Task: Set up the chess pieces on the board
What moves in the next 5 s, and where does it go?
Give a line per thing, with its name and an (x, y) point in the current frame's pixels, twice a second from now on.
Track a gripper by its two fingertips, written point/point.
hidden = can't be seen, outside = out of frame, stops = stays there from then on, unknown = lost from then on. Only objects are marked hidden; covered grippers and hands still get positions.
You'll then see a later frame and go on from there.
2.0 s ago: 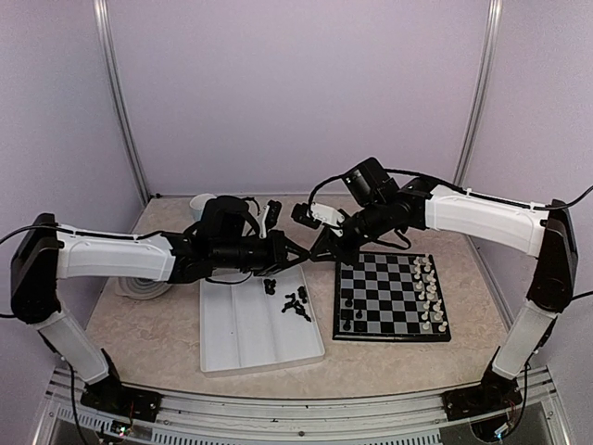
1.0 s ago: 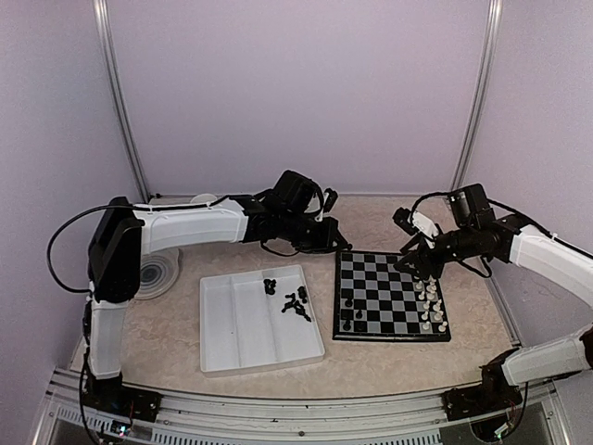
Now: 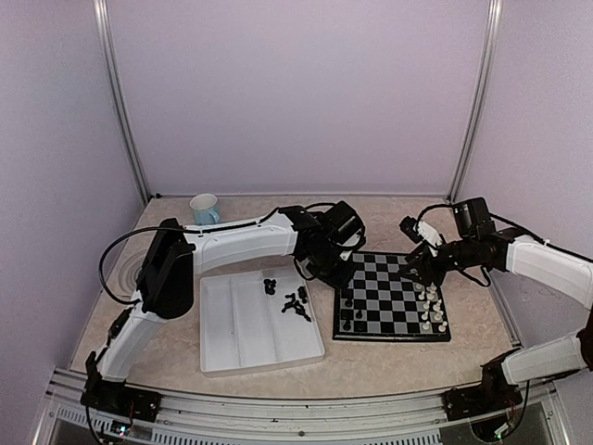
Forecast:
black chess pawn: (347, 287) (347, 292) (347, 294) (347, 294) (347, 294) (347, 293) (347, 293) (347, 293) (347, 293) (341, 292) (341, 263)
robot's left gripper: (343, 284)/(344, 285) (344, 290)/(345, 291) (346, 293)/(348, 294) (343, 294)/(349, 297) (329, 286)/(344, 294) (310, 244)/(326, 246) (326, 270)/(340, 276) (333, 281)/(348, 286) (334, 287)/(348, 290) (334, 292)/(342, 293) (332, 290)/(337, 290)
robot's right gripper: (400, 273)/(407, 260) (399, 274)/(406, 261) (399, 274)/(406, 261) (399, 275)/(406, 262) (396, 277)/(401, 265) (372, 264)/(373, 255) (361, 263)/(362, 255) (370, 268)/(371, 260) (372, 274)/(374, 265) stops

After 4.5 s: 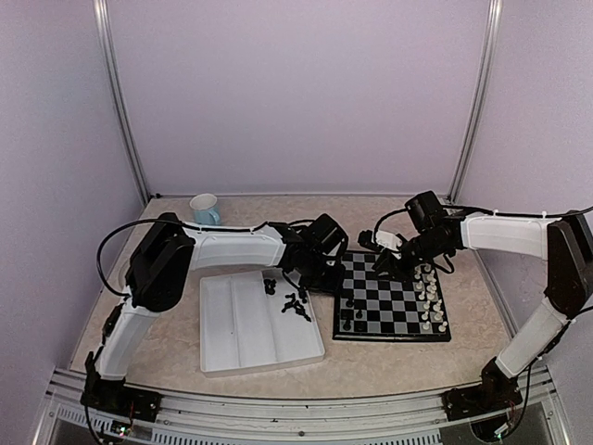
black chess pawn: (341, 292) (341, 261) (342, 231) (341, 216) (340, 216) (346, 229) (374, 266) (391, 287) stops
robot's left gripper: (334, 291)/(341, 292) (331, 290)/(336, 290) (337, 238)/(340, 236) (342, 215)/(344, 212) (339, 215)/(343, 209) (327, 224)/(340, 212) (264, 221)/(282, 211) (260, 231)/(278, 221) (264, 233)/(282, 223) (266, 234)/(285, 225) (276, 227)/(294, 219)
robot's right gripper: (373, 277)/(375, 269) (372, 277)/(374, 269) (354, 243)/(358, 231) (335, 224)/(340, 213) (340, 218)/(340, 217) (349, 231)/(349, 229) (386, 273)/(385, 271) (398, 289)/(398, 287) (393, 290)/(392, 282) (385, 278)/(386, 268) (386, 289)/(388, 279)

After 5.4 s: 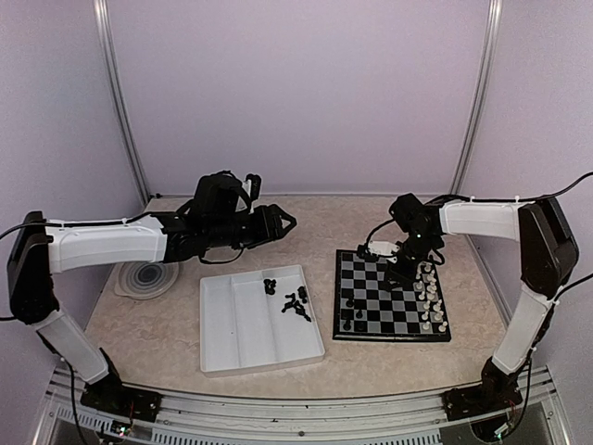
black chess pawn: (388, 288) (388, 288) (381, 286) (367, 289) (362, 292) stops
robot's left gripper: (276, 230)/(295, 222) (277, 233)/(296, 226) (277, 234)/(296, 227) (277, 234)/(296, 228) (277, 234)/(295, 228) (274, 245)/(293, 241) (278, 279)/(299, 284) (270, 284)/(290, 287) (266, 289)/(285, 291) (270, 285)/(282, 286) (271, 287)/(280, 287)
robot's right gripper: (386, 288)/(388, 279) (388, 289)/(389, 286) (378, 279)/(378, 277) (364, 287)/(365, 285) (360, 291)/(361, 290) (358, 282)/(360, 274) (375, 291)/(377, 283) stops

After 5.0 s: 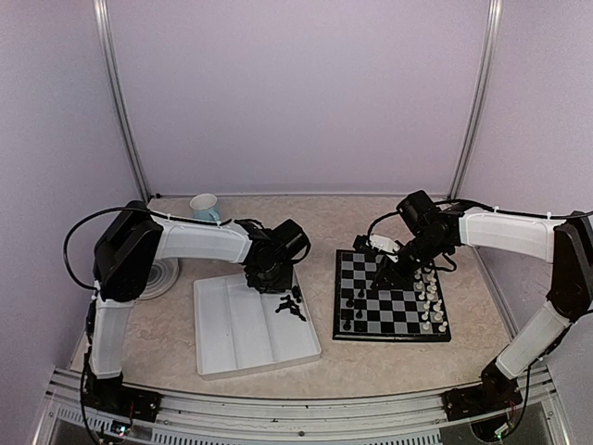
tall black chess piece: hidden hidden (300, 269) (316, 275) (319, 277) (323, 278) (326, 276) (346, 264) (347, 275) (348, 283) (350, 289)
robot's left gripper: (271, 287)/(279, 287) (270, 292)/(276, 292) (297, 272)/(301, 274) (313, 278)/(317, 280) (317, 279)/(321, 282) (319, 280)/(323, 283) (304, 265)/(328, 280) (277, 261)/(303, 272) (257, 256)/(285, 259) stops
robot's right gripper: (372, 288)/(374, 281) (370, 282)/(372, 276) (336, 248)/(338, 242) (325, 274)/(323, 270) (322, 279)/(321, 276) (321, 276)/(320, 276) (327, 272)/(327, 271) (349, 262)/(350, 259) (352, 269)/(353, 267) (348, 280)/(348, 278) (348, 286)/(349, 284)

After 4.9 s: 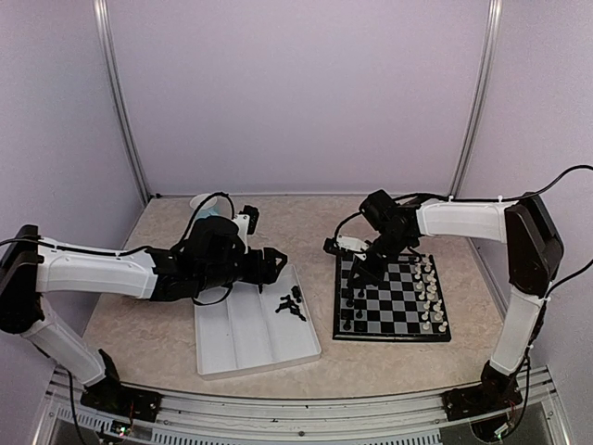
small black chess piece: (300, 316) (300, 316) (300, 316) (300, 316) (302, 316) (306, 316) hidden hidden hidden (307, 314) (307, 305)
robot's left gripper: (258, 256)/(286, 258) (258, 256)/(286, 258) (258, 256)/(286, 258) (257, 258)/(285, 261) (259, 281)/(277, 286) (281, 293)/(299, 301) (291, 294)/(303, 306) (303, 309)/(310, 322) (304, 318)/(308, 324) (290, 318)/(294, 322) (306, 307)/(310, 311)
robot's right gripper: (349, 286)/(350, 283) (347, 289)/(347, 286) (347, 290)/(348, 285) (346, 290)/(348, 282) (350, 268)/(353, 259) (356, 274)/(358, 264) (355, 274)/(357, 265) (356, 278)/(358, 268) (355, 278)/(357, 269) (351, 272)/(353, 264) (323, 286)/(323, 281)

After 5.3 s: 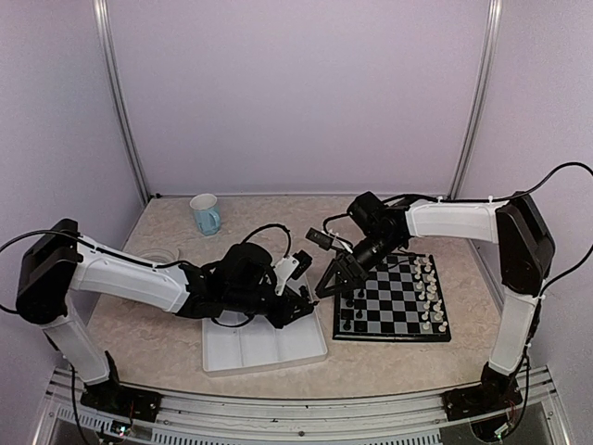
small black chess piece: (313, 304) (313, 304) (314, 305) (314, 304) (312, 301) (310, 300) (322, 273) (345, 250) (350, 260) (351, 268) (351, 272)
robot's left gripper: (307, 306)/(311, 309) (307, 306)/(312, 309) (308, 305)/(313, 308) (304, 302)/(315, 310) (300, 299)/(314, 310) (298, 307)/(303, 312) (298, 307)/(300, 309) (296, 305)/(298, 306) (294, 305)/(296, 307) stops
robot's right gripper: (318, 296)/(318, 293) (316, 302)/(316, 301) (316, 307)/(316, 306) (315, 304)/(315, 304) (315, 301)/(315, 301) (315, 301)/(315, 301) (325, 279)/(325, 278) (354, 247)/(354, 245) (355, 260)/(356, 258) (354, 266)/(355, 264) (353, 271)/(354, 268)

